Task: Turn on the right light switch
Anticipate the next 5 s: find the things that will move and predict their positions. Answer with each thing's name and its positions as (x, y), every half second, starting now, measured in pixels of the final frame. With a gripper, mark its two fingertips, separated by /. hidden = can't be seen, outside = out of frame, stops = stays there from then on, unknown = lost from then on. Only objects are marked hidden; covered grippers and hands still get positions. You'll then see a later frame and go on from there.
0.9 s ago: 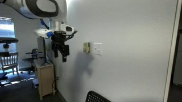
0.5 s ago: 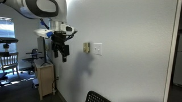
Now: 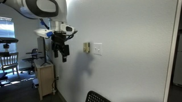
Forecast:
gripper: (65, 62)/(57, 58) (65, 61)/(57, 58) (68, 60)/(58, 57) (75, 60)/(64, 59) (75, 60)/(64, 59) (79, 62)/(68, 62) (84, 62)/(73, 63) (91, 59)/(81, 63) (92, 59)/(82, 62) (92, 55)/(84, 60) (95, 55)/(88, 60)

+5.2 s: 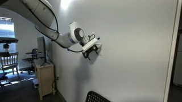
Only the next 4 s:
gripper: (97, 54)/(90, 60) (98, 53)/(92, 58) (98, 52)/(92, 58) (98, 52)/(92, 58) (98, 50)/(92, 56) (98, 50)/(93, 56) (98, 49)/(92, 56) (99, 41)/(93, 48) (97, 42)/(91, 48)

